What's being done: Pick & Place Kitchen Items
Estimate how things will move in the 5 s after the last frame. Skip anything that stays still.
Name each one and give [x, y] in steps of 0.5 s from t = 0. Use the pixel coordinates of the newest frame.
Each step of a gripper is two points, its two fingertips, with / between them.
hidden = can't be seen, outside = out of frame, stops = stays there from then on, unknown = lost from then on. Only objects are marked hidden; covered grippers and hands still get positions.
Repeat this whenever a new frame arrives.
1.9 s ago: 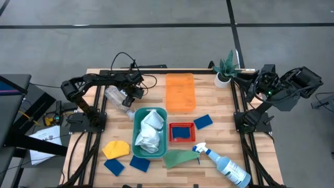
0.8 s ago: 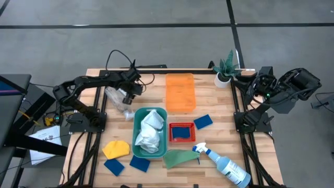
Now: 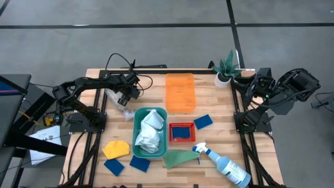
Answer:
small white bottle: [126, 91] [126, 91] [126, 91] [126, 91] [127, 91] [127, 91] [128, 91] [129, 91] [133, 88] [140, 79] [147, 81]
robot's left gripper: [134, 91]/[131, 96] [134, 93]/[132, 98] [134, 95]/[132, 99] [134, 95]/[133, 97] [137, 93]/[136, 95] [139, 92]/[138, 95] [139, 92]/[137, 96] [139, 93]/[137, 96] [142, 88]/[141, 91] [148, 77]/[149, 80] [150, 71]/[152, 74]

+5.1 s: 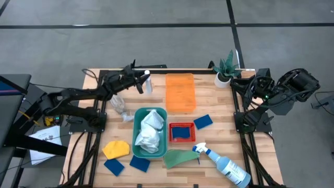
small white bottle: [148, 82] [147, 89] [148, 91] stops
robot's left gripper: [149, 72]/[151, 74] [147, 80]/[149, 83] [148, 82]/[150, 85] [150, 83]/[152, 86] [150, 83]/[152, 87] [150, 82]/[153, 87] [143, 75]/[146, 80] [146, 57]/[149, 61] [153, 61]/[156, 66] [151, 76]/[152, 82] [151, 79]/[152, 87]

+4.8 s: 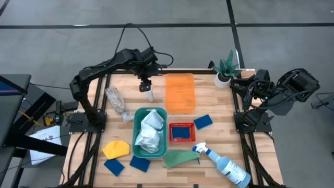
small white bottle: [150, 92] [150, 92] [150, 92] [150, 92] [149, 90] [150, 86] [152, 81] [164, 77] [172, 77] [175, 80] [173, 84]
robot's left gripper: [150, 78]/[151, 85] [150, 82]/[150, 89] [148, 84]/[149, 90] [149, 85]/[149, 88] [148, 84]/[149, 87] [147, 82]/[147, 86] [150, 75]/[150, 79] [160, 71]/[160, 75] [173, 70]/[173, 74] [174, 75]/[173, 78] [172, 78]/[171, 81]
robot's right gripper: [230, 85]/[233, 80] [230, 85]/[233, 80] [231, 84]/[234, 79] [231, 84]/[234, 79] [231, 84]/[234, 79] [231, 84]/[234, 79] [231, 84]/[234, 79] [232, 83]/[235, 78] [233, 82]/[236, 77] stops

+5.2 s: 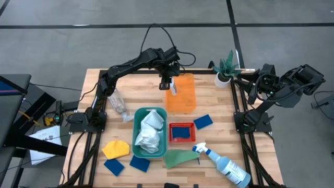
robot's left gripper: [171, 79]/[171, 83] [169, 85]/[168, 89] [169, 85]/[169, 90] [172, 80]/[171, 87] [175, 65]/[175, 74] [158, 60]/[160, 70] [149, 61]/[151, 69] [143, 56]/[145, 65] [142, 54]/[144, 62] stops
robot's right gripper: [234, 80]/[237, 75] [234, 80]/[237, 75] [234, 80]/[237, 75] [234, 80]/[237, 75] [234, 80]/[237, 75] [237, 75]/[240, 71] [236, 74]/[240, 71] [230, 88]/[235, 87] [223, 110]/[228, 110] [213, 116]/[218, 117] [209, 118]/[213, 117]

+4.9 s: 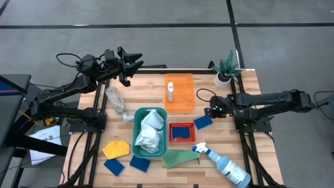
blue scouring pad: [203, 122] [203, 122] [203, 122] [203, 123] [204, 130] [208, 129] [205, 128] [200, 127] [190, 127] [183, 129] [182, 131]
robot's right gripper: [209, 117]/[213, 117] [207, 119]/[211, 118] [206, 121]/[210, 120] [208, 122]/[208, 122] [210, 129]/[210, 129] [216, 128]/[216, 128] [214, 129]/[214, 129] [207, 128]/[207, 128] [197, 126]/[197, 126] [190, 130]/[190, 130] [189, 131]/[189, 131]

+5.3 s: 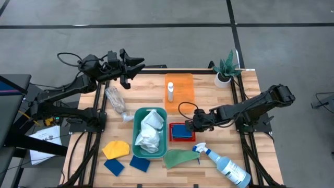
robot's right gripper: [190, 130]/[190, 130] [189, 131]/[189, 131] [190, 132]/[190, 132] [189, 131]/[189, 131] [190, 130]/[190, 130] [187, 131]/[187, 131] [187, 131]/[187, 131] [188, 131]/[188, 131] [188, 130]/[190, 130] [188, 127]/[191, 126] [192, 116]/[194, 116]

